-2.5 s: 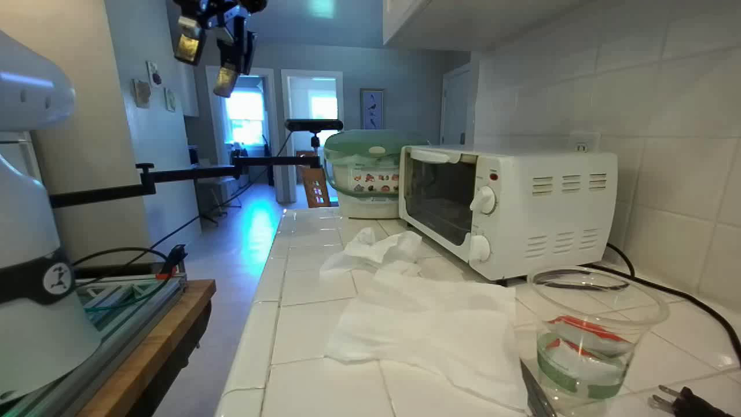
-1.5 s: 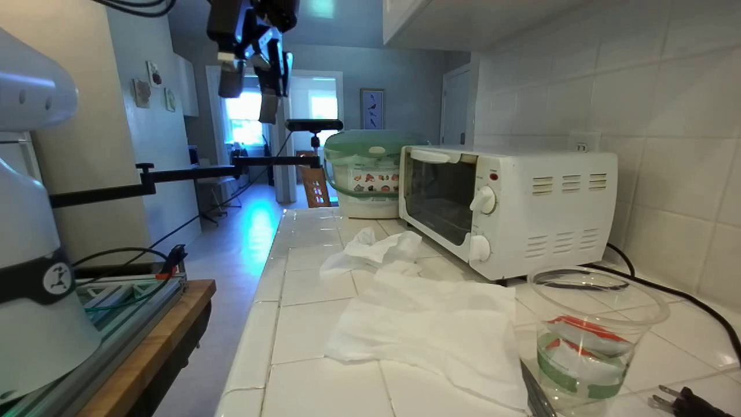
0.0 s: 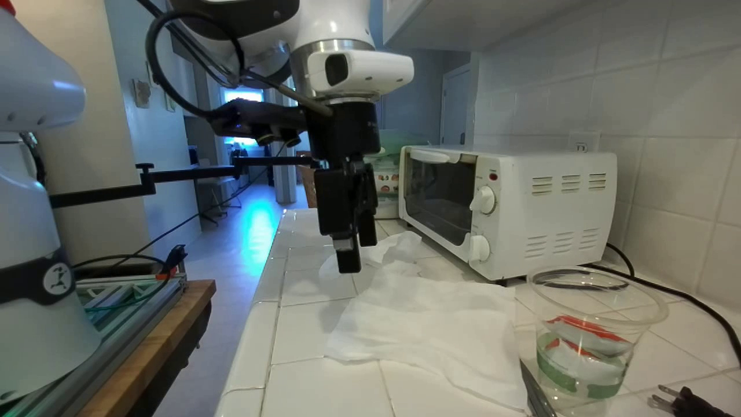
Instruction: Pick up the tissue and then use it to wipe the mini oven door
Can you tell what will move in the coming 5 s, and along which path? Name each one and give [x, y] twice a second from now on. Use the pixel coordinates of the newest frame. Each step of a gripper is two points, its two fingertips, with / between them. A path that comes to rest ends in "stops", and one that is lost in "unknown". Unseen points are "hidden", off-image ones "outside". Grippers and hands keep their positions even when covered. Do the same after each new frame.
large white tissue: [431, 330] [431, 330] [431, 330] [431, 330] [438, 327] [433, 299] [418, 242] [425, 185] [430, 172] [430, 180] [430, 188]
small crumpled white tissue: [373, 253] [373, 253] [373, 253] [373, 253] [373, 253] [373, 253] [373, 253] [384, 249] stops
gripper: [354, 270]/[369, 247] [359, 269]/[374, 245] [396, 304]/[404, 270] [424, 332]/[425, 297] [439, 333]/[438, 320] [432, 300]/[432, 300] [412, 226]/[412, 225] [418, 175]/[418, 175] [425, 162]/[424, 162] [434, 157]/[434, 157] [425, 176]/[425, 176]

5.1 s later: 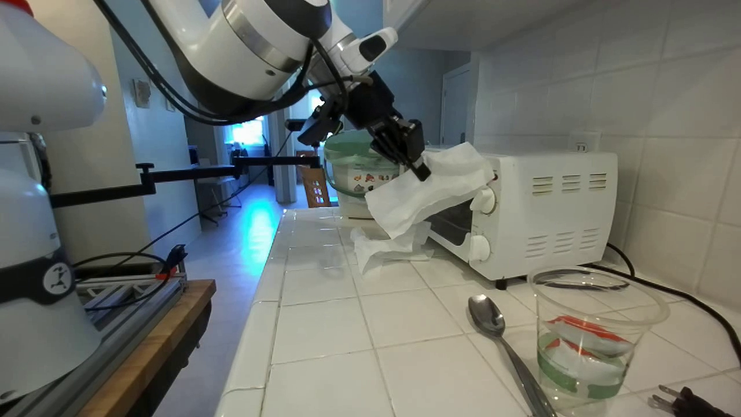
large white tissue: [430, 189] [431, 190] [434, 186] [438, 184] [437, 193] [433, 205] [428, 214] [425, 212] [435, 209] [455, 204] [428, 205]
small crumpled white tissue: [389, 247] [389, 247] [389, 247] [389, 247] [389, 247] [387, 247] [382, 247] [376, 247] stops
gripper: [425, 177]/[425, 177] [430, 178]/[430, 178] [430, 178]/[430, 178] [446, 160]/[445, 160] [442, 178]/[442, 178] [433, 197]/[433, 197] [435, 203]/[435, 203] [417, 204]/[417, 204] [448, 195]/[448, 195] [467, 190]/[467, 191] [427, 192]/[427, 193]

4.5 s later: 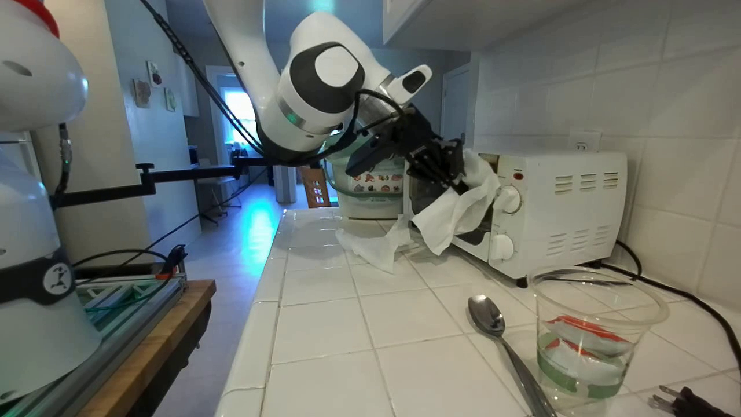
large white tissue: [456, 204] [426, 205] [441, 208] [454, 210] [425, 207] [409, 204] [434, 206] [462, 199] [472, 188] [467, 201] [449, 215]
gripper: [464, 191]/[464, 191] [426, 192]/[426, 192] [446, 198]/[446, 198] [464, 198]/[463, 198] [432, 189]/[432, 190] [413, 184]/[413, 184] [444, 191]/[444, 191] [472, 188]/[472, 189] [477, 172]/[477, 172] [468, 189]/[468, 189] [450, 204]/[450, 204]

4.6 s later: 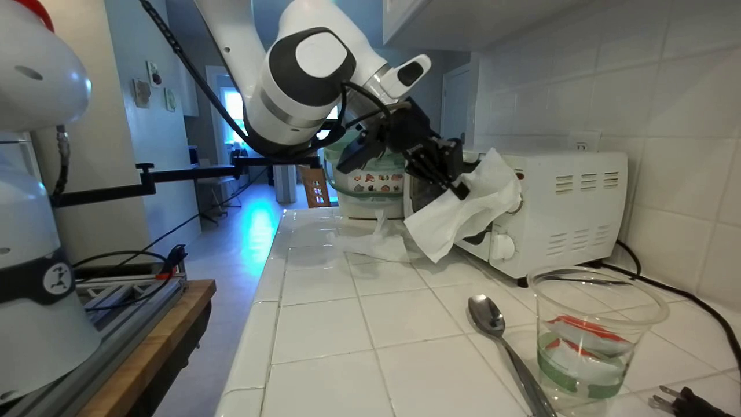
large white tissue: [465, 205] [445, 217] [432, 214] [420, 209] [408, 205] [410, 195] [413, 185] [431, 194] [450, 205] [461, 201] [472, 196]
gripper: [465, 194]/[464, 194] [446, 204]/[446, 205] [430, 202]/[429, 202] [413, 203]/[413, 203] [414, 188]/[414, 188] [416, 168]/[416, 168] [419, 162]/[419, 162] [430, 185]/[430, 185] [457, 187]/[457, 187] [482, 184]/[482, 185] [494, 172]/[493, 172]

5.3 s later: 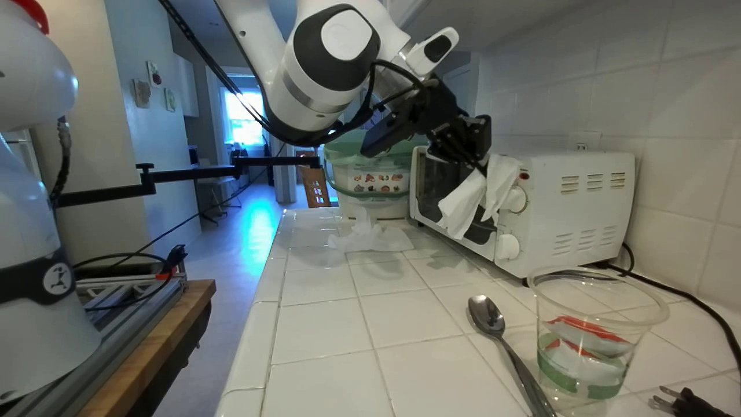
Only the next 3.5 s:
large white tissue: [479, 193] [456, 223] [412, 243] [405, 254] [401, 261] [399, 267] [404, 267] [408, 266]
gripper: [491, 173]/[490, 173] [465, 205]/[465, 205] [421, 229]/[421, 229] [408, 243]/[408, 243] [404, 255]/[403, 255] [405, 266]/[403, 264] [407, 235]/[391, 228] [366, 179]/[351, 172]

